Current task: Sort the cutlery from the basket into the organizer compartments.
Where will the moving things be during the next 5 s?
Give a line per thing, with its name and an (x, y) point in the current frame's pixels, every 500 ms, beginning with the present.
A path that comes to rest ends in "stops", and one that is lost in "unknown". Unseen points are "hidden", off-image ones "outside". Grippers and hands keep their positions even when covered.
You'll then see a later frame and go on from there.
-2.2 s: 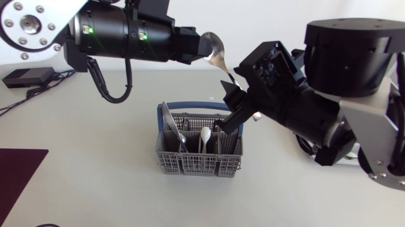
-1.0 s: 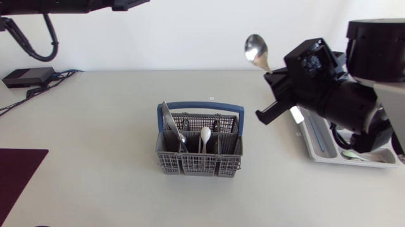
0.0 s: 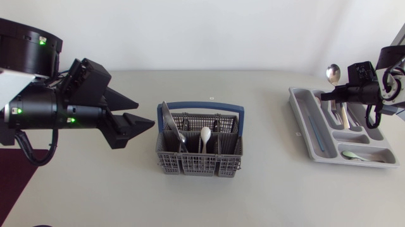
large metal spoon: (339, 95) (333, 99) (328, 107) (325, 110) (325, 110) hidden hidden hidden hidden hidden hidden
metal table knife: (177, 132) (177, 132) (177, 132) (177, 132) (177, 132) (177, 132) (177, 132) (179, 132) (181, 132) (188, 131) (190, 131)
robot's left gripper: (140, 115) (143, 127) (147, 131) (154, 133) (168, 141) (172, 138) (179, 138) (179, 138) (185, 141) (193, 133) (193, 133)
robot's right gripper: (335, 94) (329, 96) (325, 110) (331, 101) (317, 95) (294, 99) (293, 105) (291, 107) (291, 110) (289, 115) (287, 119)

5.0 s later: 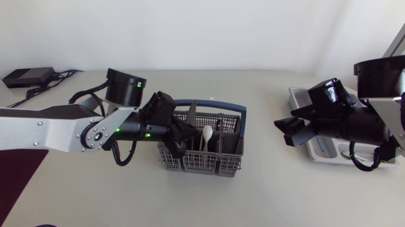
metal table knife: (190, 131) (184, 120) (180, 101) (178, 84) (178, 82) (181, 81) (178, 82) (218, 83) (310, 65) (366, 77) (377, 93)
robot's left gripper: (193, 133) (185, 127) (178, 91) (178, 86) (178, 84) (180, 82) (173, 68) outside (109, 29) (146, 84) (153, 99)
robot's right gripper: (287, 119) (282, 119) (263, 123) (218, 120) (196, 117) (190, 119) (194, 118) (233, 112) (320, 88) (374, 94) (379, 109)

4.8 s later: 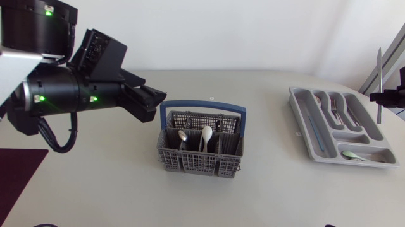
metal table knife: (380, 86) (374, 104) (359, 111) (353, 116) stops
small metal spoon: (182, 145) (182, 145) (182, 145) (182, 145) (182, 145) hidden hidden hidden (185, 139) (185, 135) (182, 120)
robot's left gripper: (151, 91) (157, 111) (159, 123) (165, 129) (173, 139) (180, 131) (185, 132) (186, 132) (185, 136) (184, 128) (178, 115)
robot's right gripper: (381, 101) (374, 116) (363, 125) (371, 118) (380, 104) (351, 103) (351, 104) (348, 105) (348, 106) (346, 105) (340, 100)

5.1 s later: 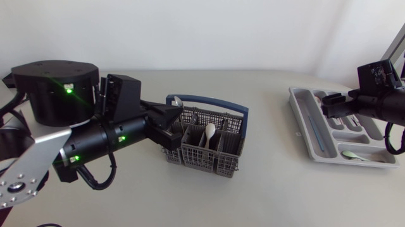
small metal spoon: (182, 116) (185, 88) (203, 91) (213, 89) (219, 88) (220, 90) (220, 91) (254, 100) (311, 112) (345, 133) (363, 145)
robot's left gripper: (177, 113) (178, 82) (196, 86) (208, 76) (213, 75) (213, 76) (209, 73) outside (161, 44) (187, 95) (191, 107)
robot's right gripper: (338, 97) (288, 101) (243, 98) (230, 90) (224, 91) (218, 90) (217, 94) (250, 100) (313, 109) (344, 131) (359, 147)

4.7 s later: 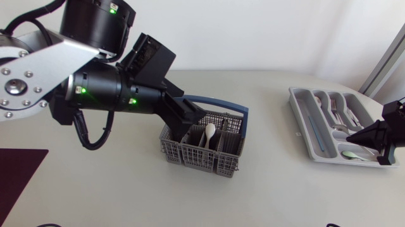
small metal spoon: (356, 141) (367, 148) (364, 152) (362, 156) (362, 156) hidden hidden hidden hidden hidden hidden
robot's left gripper: (189, 105) (193, 109) (191, 116) (190, 124) (185, 137) (194, 134) (202, 132) (205, 133) (210, 132) (215, 136) (218, 139)
robot's right gripper: (351, 140) (363, 147) (366, 150) (366, 144) (327, 141) (289, 148) (280, 156) (279, 160) (278, 162) stops

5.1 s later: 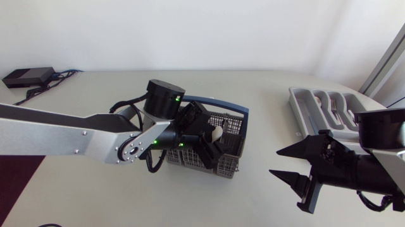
white plastic spoon: (213, 142) (213, 142) (215, 144) (217, 146) (218, 149) (217, 153) (214, 158) (214, 161) (218, 164) stops
gray cutlery basket with blue handle: (204, 137) (204, 137) (207, 140) (209, 143) (211, 146) stops
robot's left gripper: (218, 140) (216, 131) (218, 138) (222, 141) (225, 143) (220, 148) (214, 155) (210, 159) (209, 161) (206, 162) (201, 159)
robot's right gripper: (278, 163) (278, 165) (278, 166) (278, 168) (278, 167) (278, 167) (279, 166) (271, 172) (242, 161) (233, 153) (233, 154)

